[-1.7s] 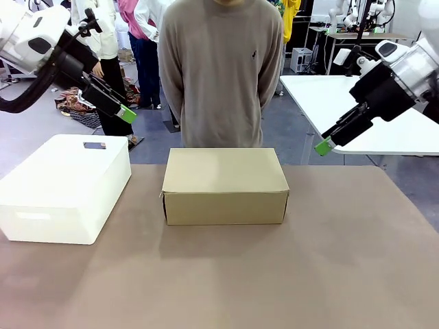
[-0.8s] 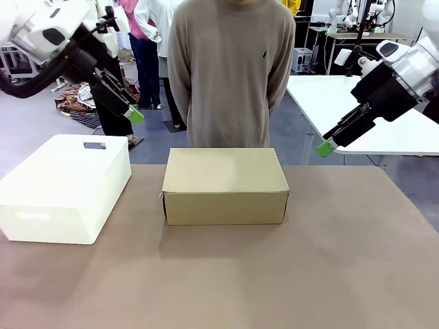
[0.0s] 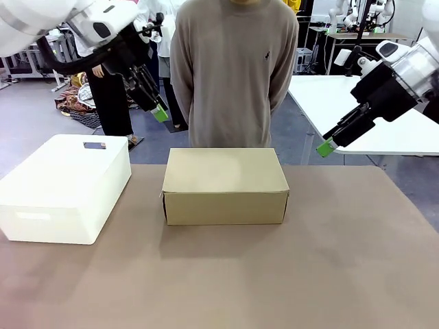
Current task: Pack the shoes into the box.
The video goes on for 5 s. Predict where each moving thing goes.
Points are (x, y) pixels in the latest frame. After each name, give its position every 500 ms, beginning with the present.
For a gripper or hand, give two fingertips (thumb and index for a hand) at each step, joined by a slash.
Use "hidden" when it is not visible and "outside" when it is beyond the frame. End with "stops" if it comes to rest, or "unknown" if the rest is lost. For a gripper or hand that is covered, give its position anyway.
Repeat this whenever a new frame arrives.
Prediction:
robot's left gripper: (165, 120)/(166, 110) (174, 120)/(174, 120) (177, 121)/(177, 120) (180, 121)/(180, 121) (201, 121)/(201, 121) (209, 131)/(209, 131) (217, 141)/(217, 140) (224, 145)/(224, 145) (224, 154)/(224, 154) (225, 147)/(225, 147) (221, 136)/(221, 136)

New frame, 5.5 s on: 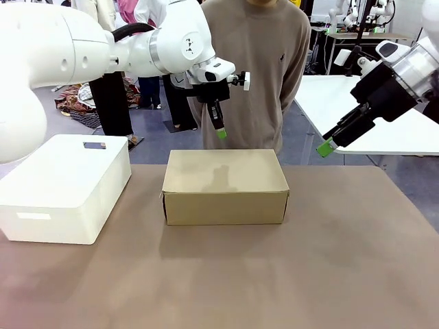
brown cardboard shoe box: (226, 187) (226, 187) (226, 187) (226, 187) (226, 187) (226, 187) (226, 187) (243, 181) (314, 152) (362, 118) (361, 120)
hand on the left: outside outside outside outside outside (192, 150)/(187, 160) (165, 154)/(159, 170) (194, 151)/(184, 167) (270, 135)/(272, 157) (347, 113)/(352, 124) (348, 116)/(360, 129)
hand on the right: outside outside outside outside outside (285, 157)/(289, 166) (286, 161)/(293, 178) (279, 146)/(293, 159) (313, 111)/(324, 114) (323, 88)/(336, 87) (321, 93)/(333, 89)
robot's left gripper: (225, 137)/(225, 137) (225, 137)/(225, 137) (221, 130)/(221, 130) (191, 129)/(191, 128) (156, 140)/(158, 130) (152, 154)/(151, 134) (162, 163)/(157, 144) stops

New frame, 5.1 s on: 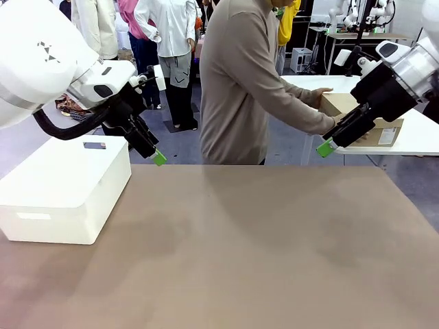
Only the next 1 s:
hand on the left: (348, 117)/(362, 130) (272, 145)/(270, 151) (263, 149)/(259, 156)
hand on the right: (321, 94)/(333, 89) (283, 133)/(281, 138) outside

